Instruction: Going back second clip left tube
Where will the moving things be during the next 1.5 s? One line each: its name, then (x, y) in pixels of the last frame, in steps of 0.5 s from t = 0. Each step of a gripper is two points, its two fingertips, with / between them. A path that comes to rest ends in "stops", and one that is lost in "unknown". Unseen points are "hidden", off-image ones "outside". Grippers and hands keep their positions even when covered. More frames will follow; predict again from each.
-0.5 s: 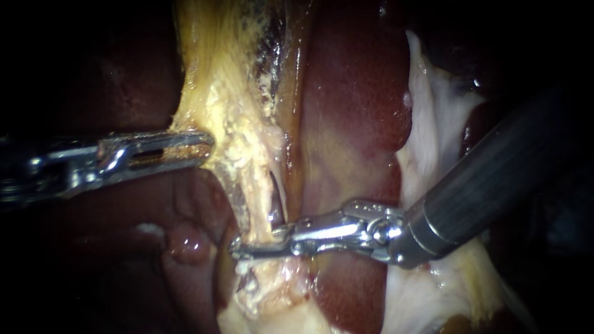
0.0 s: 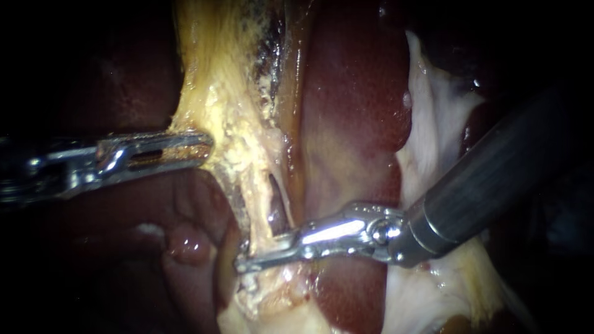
white surgical clip: (262, 254) (263, 244) stops
right gripper: (238, 258)/(237, 267) (269, 231)/(270, 272) (337, 183)/(343, 237) (344, 167)/(352, 226)

